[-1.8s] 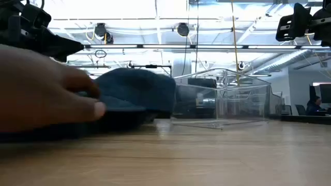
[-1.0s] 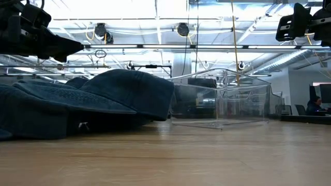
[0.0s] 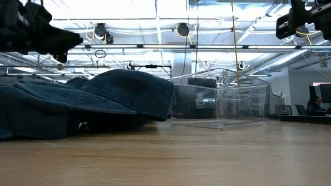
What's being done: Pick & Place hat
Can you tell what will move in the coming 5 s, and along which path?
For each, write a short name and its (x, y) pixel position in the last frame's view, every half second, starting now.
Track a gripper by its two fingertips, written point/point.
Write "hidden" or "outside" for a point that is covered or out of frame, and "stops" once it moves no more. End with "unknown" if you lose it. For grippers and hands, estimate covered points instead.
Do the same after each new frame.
dark navy baseball cap: (83, 99) (83, 99) (83, 99) (83, 99) (83, 99) (83, 99) (84, 93) (85, 82) (87, 72) (119, 42) (152, 13)
robot's left gripper: (82, 37)/(79, 33) (81, 38)/(77, 32) (90, 52)/(88, 43) (127, 46)/(125, 42) (130, 52)/(131, 51) (76, 69)/(72, 67) (77, 83)/(73, 82) (79, 91)/(74, 91) (86, 66)/(85, 66) (115, 13)/(115, 13) (148, 0)/(148, 0)
robot's right gripper: outside outside/(280, 6) outside/(274, 10) outside/(274, 10) outside/(274, 10) outside/(274, 11) outside/(274, 10) outside/(274, 10) outside/(273, 11) (258, 20)/(250, 36) (212, 2)/(211, 20)

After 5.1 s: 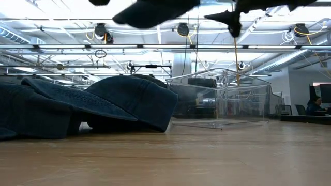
dark navy baseball cap: (158, 9) (147, 1) (154, 2) (153, 2) (153, 2) (167, 3) (199, 9) (241, 28) (251, 54) (247, 72) (246, 83)
robot's right gripper: outside/(204, 16) outside outside/(181, 4) outside/(180, 8) outside outside outside (228, 6)/(228, 6) (238, 32)/(238, 32) (231, 51)/(231, 51) (234, 64)/(234, 64)

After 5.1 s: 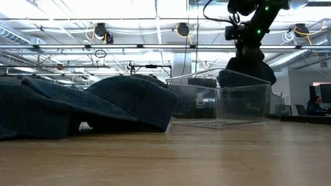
dark navy baseball cap: (247, 85) (250, 98) (251, 103) stops
robot's left gripper: outside outside outside outside outside outside outside (154, 0)/outside (116, 31)/(118, 22) (107, 44)/(111, 36) (90, 67)/(95, 64)
robot's right gripper: (236, 66)/(236, 66) (241, 65)/(241, 57) (236, 56)/(238, 43) (247, 73)/(247, 73) (245, 87)/(245, 87) (247, 101)/(247, 101) (231, 52)/(231, 52) outside outside outside outside

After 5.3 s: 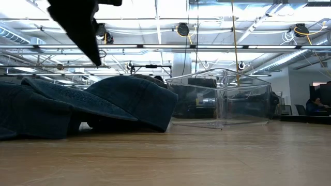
robot's left gripper: (103, 65)/(101, 60) (110, 61)/(109, 55) (107, 62)/(105, 58) (108, 62)/(104, 58) (105, 63)/(107, 57) (105, 64)/(103, 63) (104, 65)/(103, 62) (106, 65)/(105, 63) (108, 74)/(106, 73) (110, 87)/(108, 86) (110, 88)/(109, 88)

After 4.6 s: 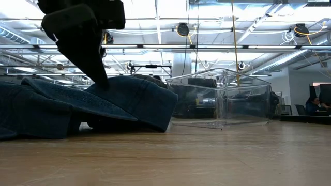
blue denim baseball cap: (113, 103) (113, 103) (113, 103) (113, 103) (113, 103) (113, 103) (113, 103) (114, 103) (110, 92) (109, 62) (120, 35)
robot's left gripper: (109, 88)/(108, 87) (110, 88)/(109, 88) (110, 88)/(109, 88) (108, 89)/(108, 89) (108, 89)/(108, 89) (108, 89)/(108, 89) (108, 89)/(108, 89) (110, 89)/(110, 89) (116, 75)/(116, 75) (122, 38)/(122, 38) (131, 14)/(131, 14)

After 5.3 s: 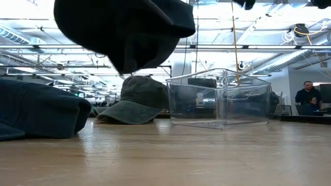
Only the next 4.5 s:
blue denim baseball cap: (126, 26) (137, 4) (142, 3) (147, 6) (151, 11) (152, 10) (152, 11) (152, 11) (150, 10) (154, 10)
robot's right gripper: outside outside/(197, 14) outside/(185, 3) outside/(174, 14) outside/(161, 21) outside (194, 11)/(197, 28) (179, 26)/(182, 44) outside/(168, 13) outside

